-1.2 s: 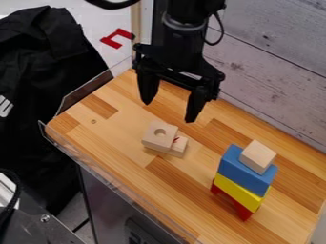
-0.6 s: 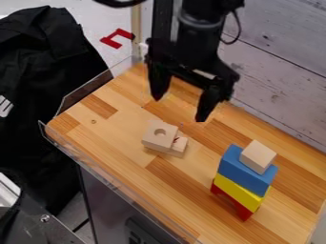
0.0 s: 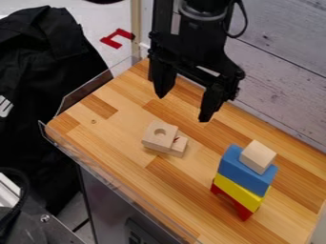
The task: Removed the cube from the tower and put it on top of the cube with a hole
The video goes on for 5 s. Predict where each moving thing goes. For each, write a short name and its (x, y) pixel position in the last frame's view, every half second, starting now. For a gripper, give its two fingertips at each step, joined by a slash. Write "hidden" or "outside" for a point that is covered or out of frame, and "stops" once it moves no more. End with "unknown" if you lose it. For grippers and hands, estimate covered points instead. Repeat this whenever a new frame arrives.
wooden cube: (258, 157) (258, 157) (258, 157) (258, 157) (258, 157) (258, 157) (235, 143) (206, 125) (177, 108) (161, 113) (156, 124)
black robot gripper: (161, 97)/(204, 121) (177, 105)/(218, 133) (235, 132)/(279, 164) (235, 136)/(280, 166) (236, 146)/(282, 176) (233, 151)/(279, 178) (210, 141)/(253, 162) (184, 128)/(222, 144) (158, 115)/(192, 125) (145, 120)/(174, 127) (141, 130)/(167, 136)

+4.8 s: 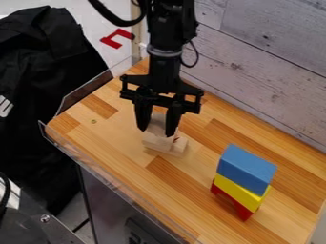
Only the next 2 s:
wooden cube: (158, 125) (154, 124) (155, 128) (157, 131) (164, 134)
black robot gripper: (143, 130)/(169, 137) (140, 130)/(165, 136) (141, 133)/(166, 138) (143, 137)/(167, 141) (133, 124)/(169, 130)

